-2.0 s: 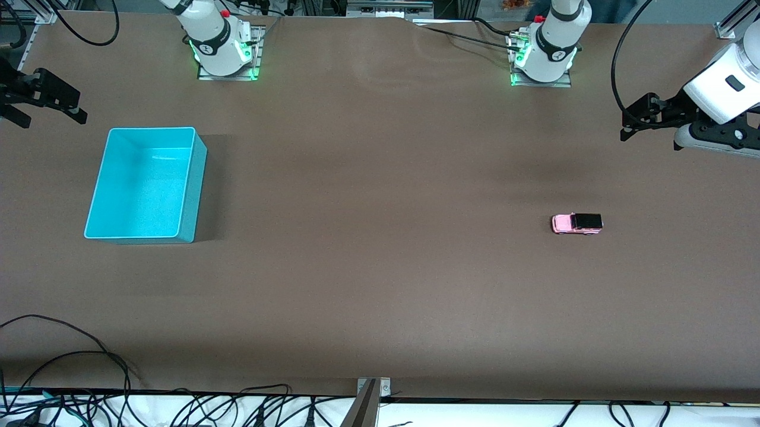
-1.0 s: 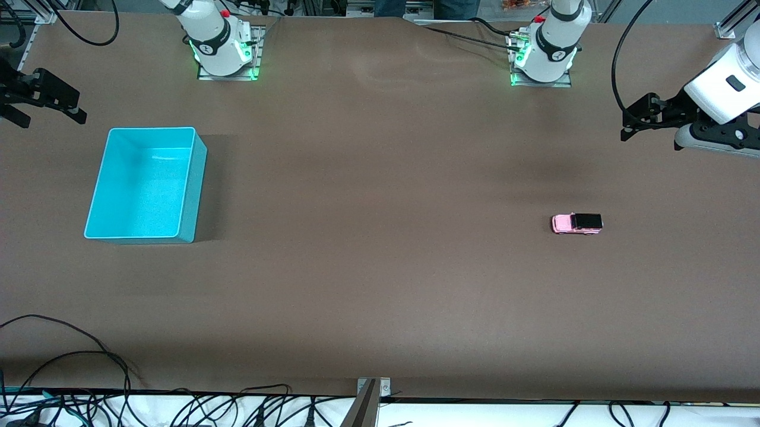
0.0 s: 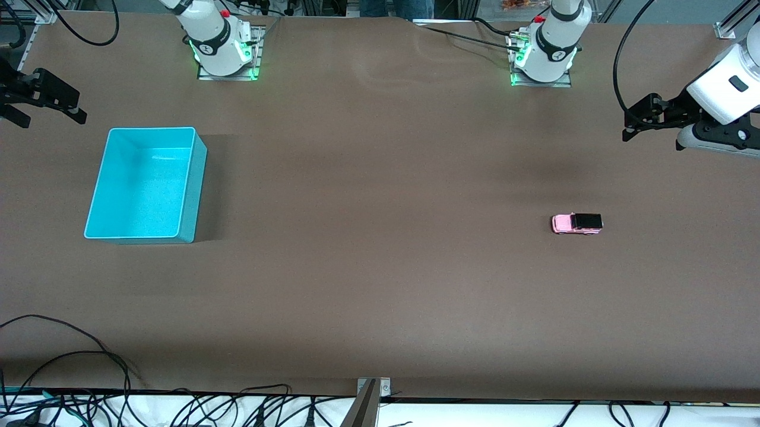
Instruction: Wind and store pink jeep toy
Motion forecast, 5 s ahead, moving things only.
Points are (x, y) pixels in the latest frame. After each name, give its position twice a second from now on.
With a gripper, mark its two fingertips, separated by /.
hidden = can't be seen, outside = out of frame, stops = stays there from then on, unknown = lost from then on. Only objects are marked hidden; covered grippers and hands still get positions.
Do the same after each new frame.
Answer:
robot's left gripper: (626, 136)/(675, 145) (630, 137)/(678, 152) (642, 149)/(681, 175) (642, 173)/(668, 209) (636, 199)/(648, 238) (613, 204)/(618, 239) (593, 204)/(596, 235) (584, 206)/(586, 236) (579, 210)/(581, 235) (577, 216)/(578, 232) (583, 217)/(583, 233)

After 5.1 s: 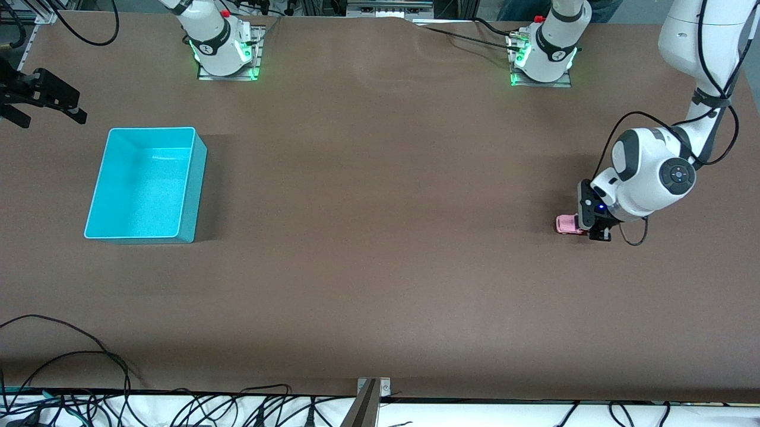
pink toy jeep: (581, 224) (610, 228) (637, 230) (652, 231) (654, 231) (633, 230) (591, 227) (517, 222) (418, 215) (307, 207) (238, 201)
robot's left gripper: (589, 219)/(589, 234) (619, 221)/(621, 237) (644, 224)/(646, 240) (659, 226)/(661, 241) (661, 226)/(664, 253) (676, 215)/(678, 247) (702, 206)/(706, 241) (705, 196)/(717, 234) (668, 172)/(690, 209) (629, 156)/(662, 184) (624, 149)/(667, 166)

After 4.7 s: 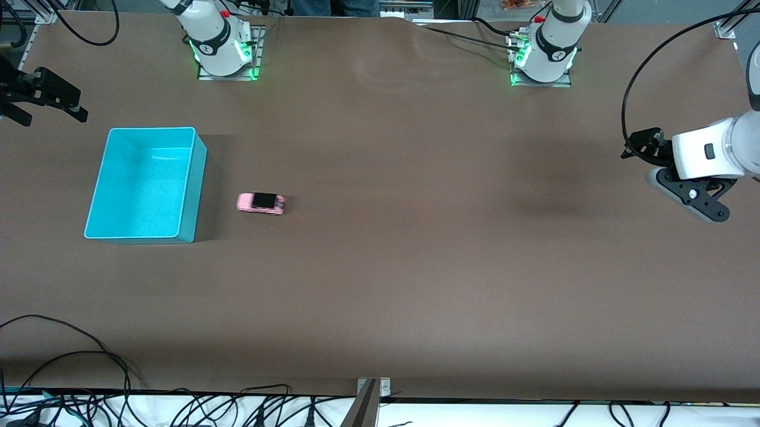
pink toy jeep: (261, 203) (222, 199) stops
robot's left gripper: (623, 151)/(662, 174) (628, 156)/(672, 171) (642, 138)/(689, 153) stops
robot's right gripper: (32, 121)/(83, 118) (30, 121)/(82, 118) (30, 121)/(82, 118) (30, 121)/(82, 118) (29, 121)/(80, 118) (48, 144)/(99, 139) (111, 160)/(154, 153) (121, 161)/(162, 155) (146, 166)/(184, 161) (166, 168)/(201, 163) (176, 167)/(210, 166)

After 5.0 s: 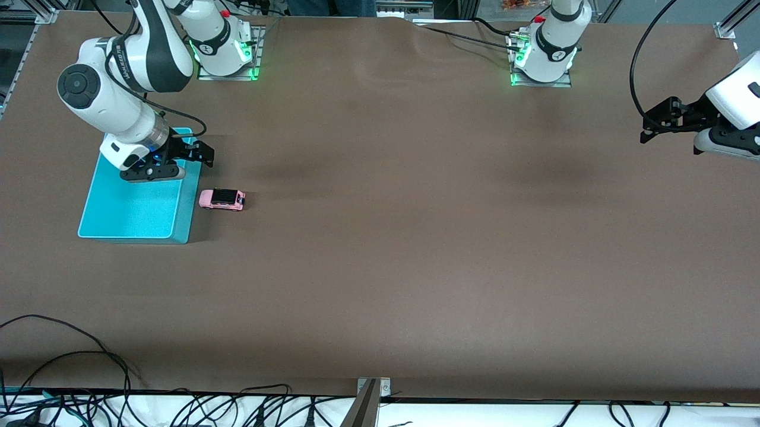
pink toy jeep: (222, 199) (222, 199) (222, 199) (222, 199) (222, 199) (222, 199) (221, 198) (219, 198) (216, 193) (197, 190) (179, 188)
robot's right gripper: (176, 167)/(210, 166) (189, 172)/(217, 181) (207, 172)/(226, 191) (219, 179)/(225, 204) (225, 183)/(225, 210) (223, 184)/(223, 210) (225, 192)/(225, 206) (221, 191)/(223, 206) (215, 184)/(222, 198) (200, 178)/(213, 188) (169, 179)/(185, 186)

